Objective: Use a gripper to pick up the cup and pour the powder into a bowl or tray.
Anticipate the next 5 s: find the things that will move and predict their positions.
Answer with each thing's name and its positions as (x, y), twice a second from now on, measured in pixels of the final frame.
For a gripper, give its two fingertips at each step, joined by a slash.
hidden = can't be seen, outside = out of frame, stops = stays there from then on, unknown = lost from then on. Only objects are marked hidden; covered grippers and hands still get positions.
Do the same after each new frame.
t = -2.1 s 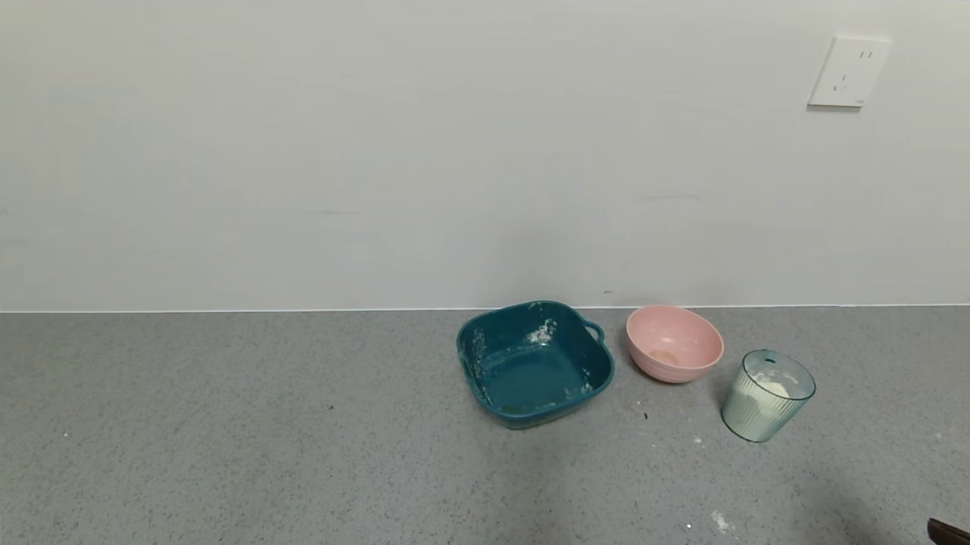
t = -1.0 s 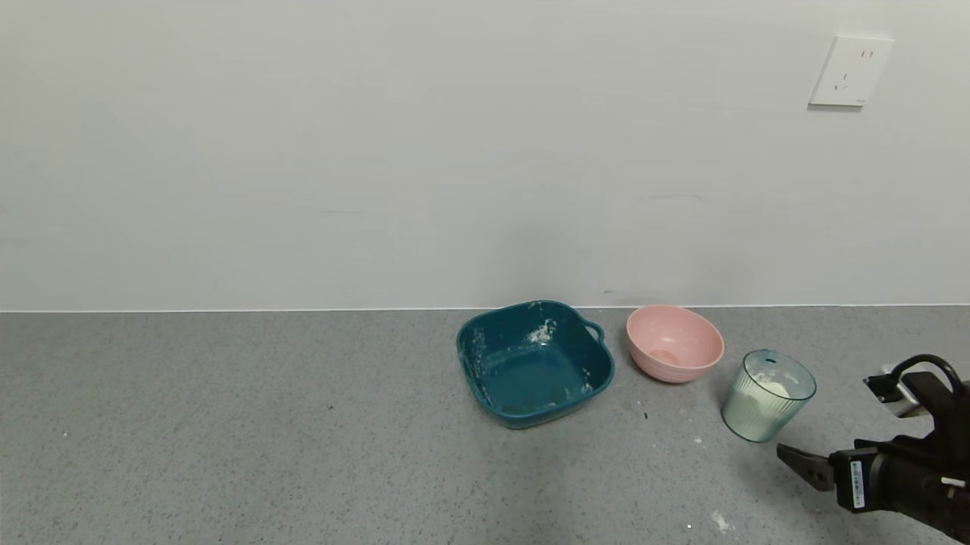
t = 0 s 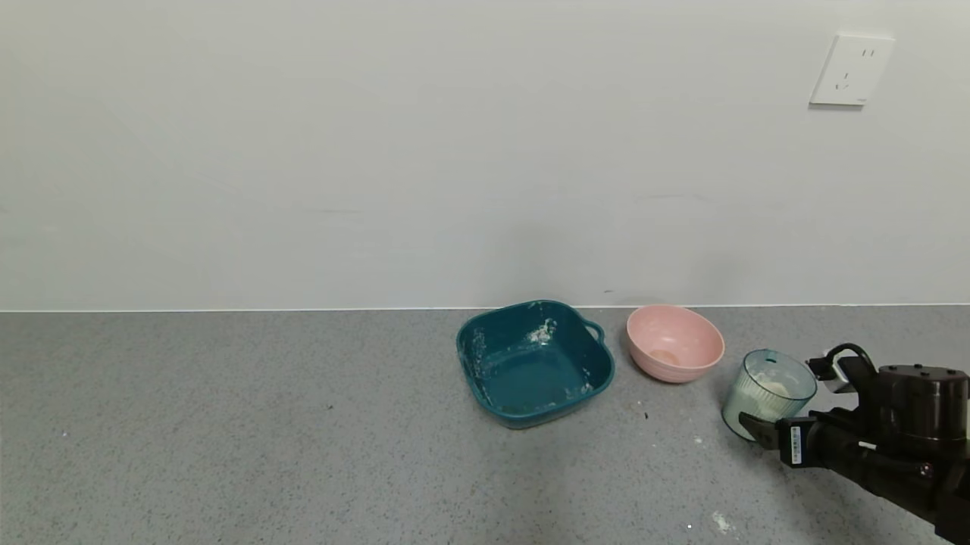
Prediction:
translucent teal cup with powder: (767, 397) (767, 397) (767, 397) (767, 397) (767, 397) (767, 396) (771, 390) (777, 384) (791, 372) (806, 346) (811, 312)
robot's right gripper: (746, 418)/(813, 414) (737, 403)/(802, 400) (734, 409)/(798, 404) (726, 412)/(789, 407) (724, 410)/(787, 405) (724, 408)/(786, 403) (733, 406)/(781, 403) (741, 397)/(791, 393) (753, 385)/(805, 381) (771, 366)/(826, 358) (776, 332)/(832, 317)

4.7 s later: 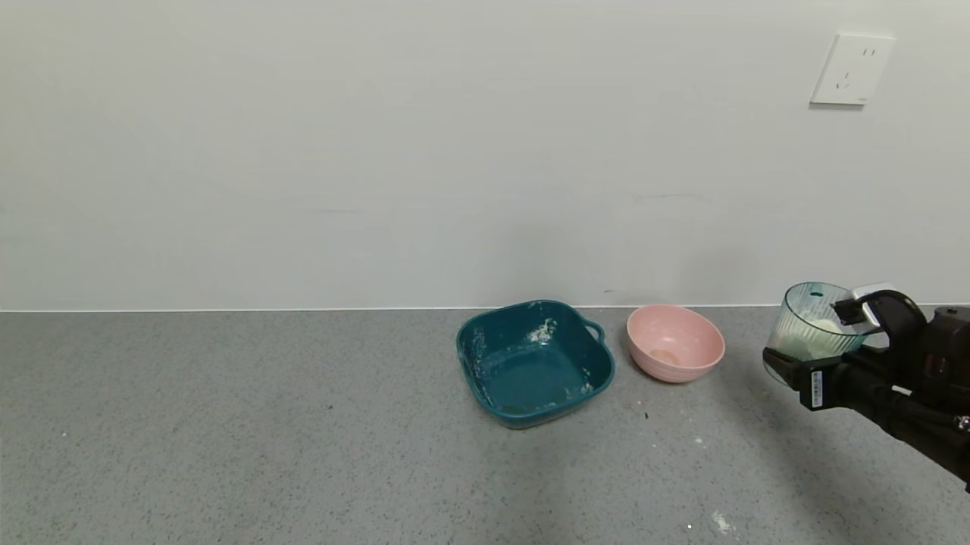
translucent teal cup with powder: (811, 335) (811, 301) (797, 281) (770, 280) (756, 283) (746, 287) (738, 292) (738, 297) (732, 298) (720, 296) (707, 293)
robot's right gripper: (774, 353)/(830, 344) (777, 323)/(833, 303) (775, 306)/(825, 279) (757, 310)/(796, 275) (763, 315)/(792, 275) (762, 314)/(780, 270) (760, 317)/(768, 270) (764, 316)/(764, 270) (762, 315)/(756, 270) (749, 307)/(738, 263) (736, 307)/(724, 262)

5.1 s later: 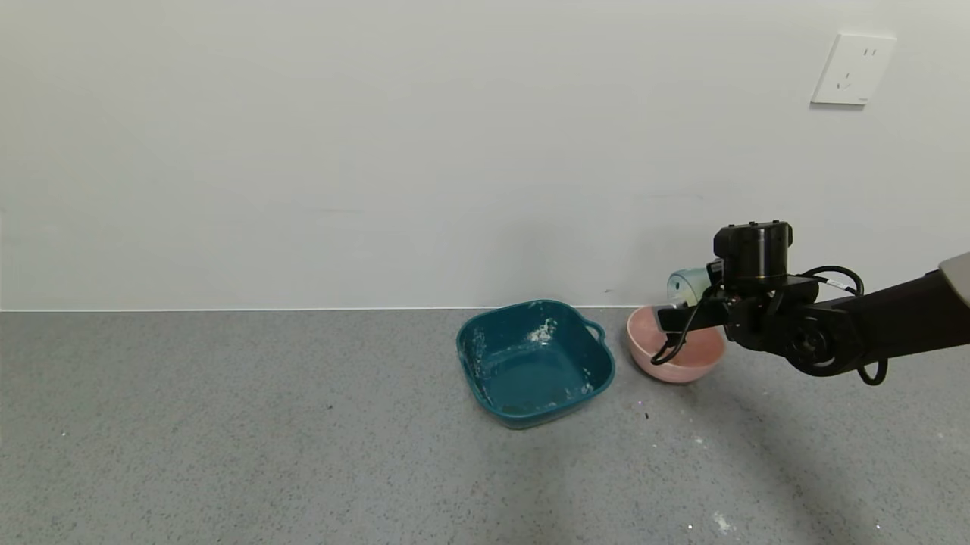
translucent teal cup with powder: (705, 292) (714, 291) (723, 291) (763, 285) (796, 297) (794, 318) (792, 340) (785, 359) (773, 378) (769, 389) (768, 391)
robot's right gripper: (737, 306)/(724, 262) (744, 305)/(740, 259) (736, 318)/(753, 274) (764, 318)/(800, 279) (771, 326)/(821, 299) (764, 336)/(816, 318) (759, 358)/(811, 342) (754, 383)/(805, 369) (743, 392)/(792, 379) (739, 412)/(787, 398) (740, 412)/(787, 399)

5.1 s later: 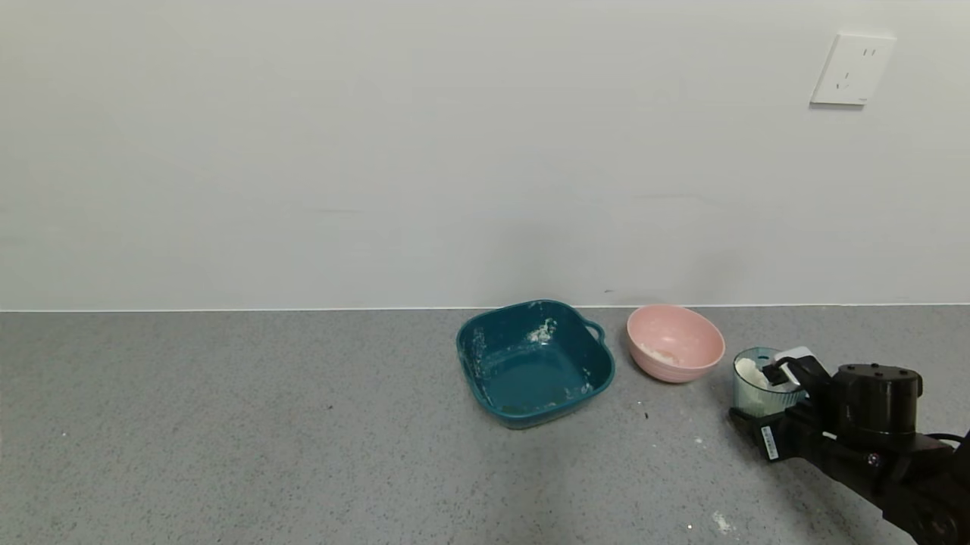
robot's right gripper: (740, 412)/(787, 399) (735, 414)/(791, 398) (740, 422)/(801, 405) (760, 431)/(829, 412) (791, 435)/(870, 422) (815, 418)/(903, 411) (841, 414)/(937, 408) (876, 441)/outside (917, 467)/outside (960, 496)/outside outside

